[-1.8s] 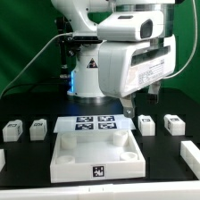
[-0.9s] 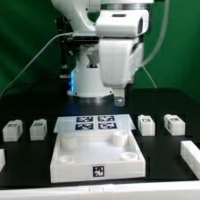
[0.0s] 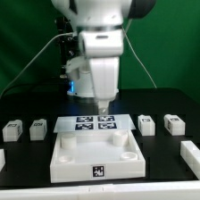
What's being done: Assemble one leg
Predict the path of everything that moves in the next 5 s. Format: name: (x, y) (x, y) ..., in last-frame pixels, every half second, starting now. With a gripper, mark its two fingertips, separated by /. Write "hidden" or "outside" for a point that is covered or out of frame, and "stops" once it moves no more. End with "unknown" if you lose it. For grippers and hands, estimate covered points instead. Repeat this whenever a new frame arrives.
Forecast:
white square tabletop: (97, 156) (97, 156) (94, 155) (96, 156) (116, 159) (137, 163) (151, 165) stops
gripper: (101, 116)/(98, 105) (90, 145)/(90, 131) (90, 140)/(91, 134) (90, 138)/(90, 137) (93, 138)/(93, 137) (117, 147)/(117, 146) (138, 151)/(138, 150) (138, 153)/(137, 149) (140, 159)/(135, 143) (140, 159)/(135, 143) (145, 138)/(150, 124)

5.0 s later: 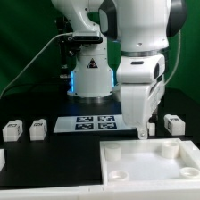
white table leg with tags: (175, 125) (175, 125) (175, 125) (175, 125) (175, 125) (175, 125) (176, 124) (177, 124) (182, 110) (179, 96) (174, 91)
gripper: (145, 138)/(150, 124) (163, 124)/(191, 117) (172, 123)/(198, 118) (175, 117)/outside (171, 124)/(197, 120) (168, 127)/(193, 123) (174, 126)/(185, 124) (174, 126)/(185, 124) (177, 115)/(189, 112) (169, 87)/(183, 85) (163, 85)/(178, 83)

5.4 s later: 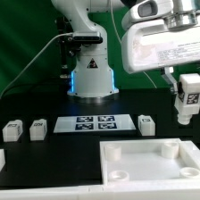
white table leg with tags: (189, 98) (198, 88) (198, 121) (191, 145) (192, 152) stops
gripper: (182, 92)/(198, 89) outside (198, 113)/outside (182, 137)/(198, 133) (184, 146)/outside (182, 148)/outside (174, 150)/outside (175, 150)/outside (168, 138)/outside (176, 147)/outside (186, 147)/outside

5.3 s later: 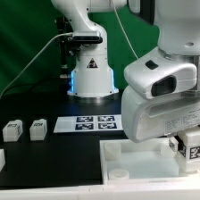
gripper: (181, 148)/(198, 142) (181, 148)/outside (186, 152)/outside (195, 152)/outside (187, 145)/outside (178, 140)/outside (180, 147)/outside (185, 144)/outside (189, 145)/outside (197, 146)/outside (183, 142)/outside

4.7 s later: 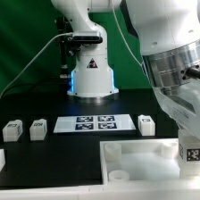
gripper: (193, 144)/outside (181, 144)/outside (176, 151)/outside (185, 150)/outside (182, 149)/outside (185, 148)/(191, 154) (179, 145)/outside (174, 147)/outside (185, 148)/outside (184, 148)/outside (195, 147)/outside

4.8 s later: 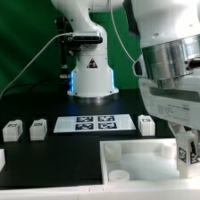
gripper: (187, 147)/(198, 152) (198, 146)/outside (190, 141)/outside (176, 146)/outside (190, 149)/outside (185, 149)/outside (188, 148)/(198, 152) (193, 147)/(195, 153) (192, 144)/(197, 158) outside outside

